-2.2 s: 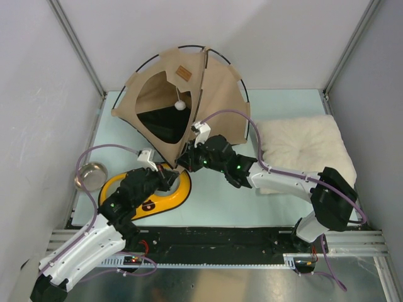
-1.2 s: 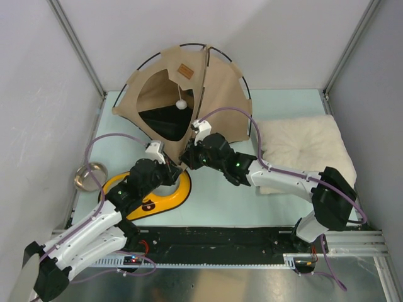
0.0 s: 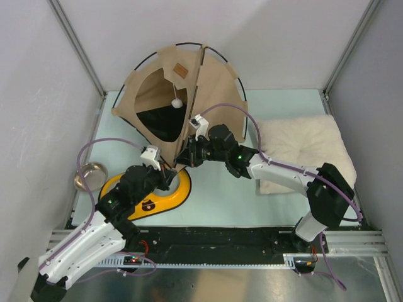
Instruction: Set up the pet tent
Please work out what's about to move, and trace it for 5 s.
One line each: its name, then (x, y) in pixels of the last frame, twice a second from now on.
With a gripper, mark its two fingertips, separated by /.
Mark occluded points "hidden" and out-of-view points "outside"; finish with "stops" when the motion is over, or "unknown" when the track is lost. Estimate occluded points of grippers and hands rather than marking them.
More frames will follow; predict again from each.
tan pet tent: (181, 103) (181, 103) (181, 103) (180, 103) (180, 103) (180, 103) (182, 99) (182, 94) stops
robot's left gripper: (175, 171)/(175, 171) (176, 171)/(176, 171) (178, 173)/(178, 173) (177, 173)/(177, 173) (179, 173)/(179, 173) (179, 173)/(179, 173) (179, 175)/(180, 175) (175, 174)/(184, 177) (177, 168)/(182, 169) (170, 162)/(178, 164) (176, 163)/(184, 166)
robot's right gripper: (175, 160)/(175, 160) (175, 159)/(175, 159) (177, 161)/(177, 161) (177, 161)/(177, 161) (177, 161)/(177, 161) (177, 161)/(177, 161) (183, 153)/(183, 153) (183, 154)/(183, 154) (179, 149)/(179, 149) stops

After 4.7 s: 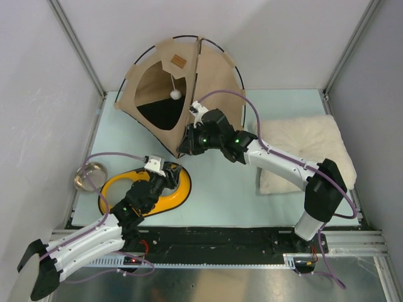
robot's left gripper: (172, 162)/(180, 164) (177, 163)/(181, 165) (178, 161)/(181, 162) stops

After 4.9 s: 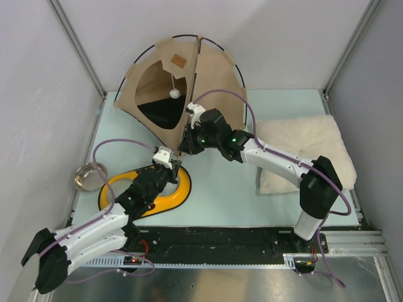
tan pet tent: (182, 93) (182, 94) (182, 96) (184, 98) (186, 115) (187, 120) (187, 120) (187, 120) (185, 118) (185, 115) (195, 112)
robot's left gripper: (180, 161)/(180, 161) (179, 163)/(179, 163) (177, 162)/(179, 163) (149, 154)/(169, 158) (119, 130)/(145, 126) (109, 109)/(134, 103) (105, 115)/(130, 108) (104, 123)/(129, 117) (103, 124)/(129, 118) (102, 125)/(128, 119) (110, 126)/(136, 122)
robot's right gripper: (180, 148)/(180, 148) (177, 150)/(177, 150) (177, 153)/(177, 153) (184, 155)/(184, 155) (200, 170)/(202, 167) (204, 168)/(215, 154) (181, 153)/(196, 143) (184, 149)/(189, 147) (188, 149)/(188, 149) (209, 136)/(209, 136) (231, 127)/(231, 127)

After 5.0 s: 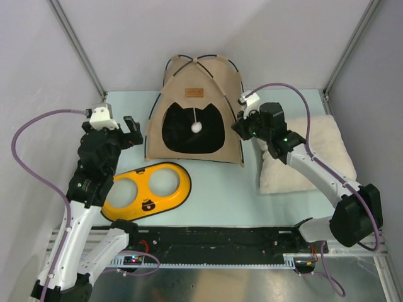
fluffy cream cushion: (305, 154) (305, 154) (305, 154) (305, 154) (304, 152) (299, 145) (296, 141) (282, 148) (244, 151) (219, 151) (211, 155)
robot's left gripper: (112, 126)/(137, 123) (127, 126)/(151, 125) (127, 127)/(151, 125) (123, 126)/(147, 124) (121, 126)/(145, 124) (125, 127)/(148, 124) (128, 132)/(151, 129) (128, 133)/(151, 130) (136, 132)/(158, 132) (150, 124)/(162, 124) (157, 121)/(162, 121)
robot's right gripper: (233, 126)/(233, 126) (236, 133)/(250, 124) (258, 123)/(278, 120) (263, 140)/(284, 142) (275, 144)/(275, 144) (293, 114)/(293, 114) (306, 120)/(306, 120) (280, 123)/(280, 123) (240, 132)/(240, 132) (211, 135)/(211, 135) (207, 140)/(207, 140)

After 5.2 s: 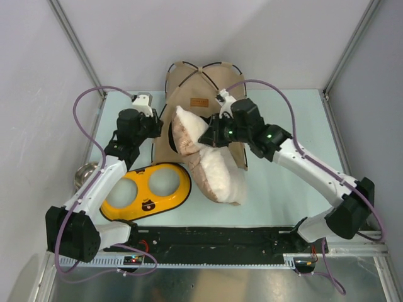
fluffy cream cushion: (208, 157) (200, 158) (199, 156) (198, 156) (196, 157) (192, 159) (191, 160) (194, 158) (197, 158) (191, 159) (185, 160)
robot's right gripper: (200, 141)/(200, 141) (191, 137)/(191, 137) (197, 131)/(197, 131) (196, 135)/(196, 135) (195, 136)/(203, 136) (185, 134)/(206, 132) (175, 131)/(195, 127) (189, 131)/(189, 131) (197, 124)/(197, 124) (193, 124)/(203, 124) (187, 119)/(207, 119)

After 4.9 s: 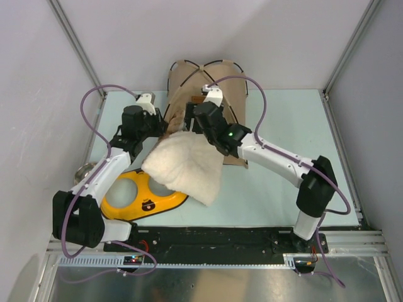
fluffy cream cushion: (185, 160) (185, 160) (184, 160) (183, 155) (193, 147) (194, 147) (195, 147) (195, 146) (199, 142) (199, 135) (200, 132)
robot's left gripper: (164, 124)/(168, 124) (164, 124)/(169, 124) (164, 124)/(169, 124) (164, 124)/(169, 125) (165, 126)/(170, 126) (163, 126)/(172, 126) (152, 125)/(172, 126) (160, 160)/(177, 155) (187, 150)/(187, 150) (195, 129)/(195, 129) (193, 126)/(193, 126)
robot's right gripper: (186, 119)/(205, 120) (207, 143)/(228, 145) (208, 168)/(214, 168) (212, 152)/(212, 152) (214, 128)/(214, 128) (206, 131)/(224, 128) (218, 135)/(240, 134) (216, 148)/(235, 149) (216, 147)/(216, 147) (213, 138)/(213, 138) (212, 125)/(212, 125)

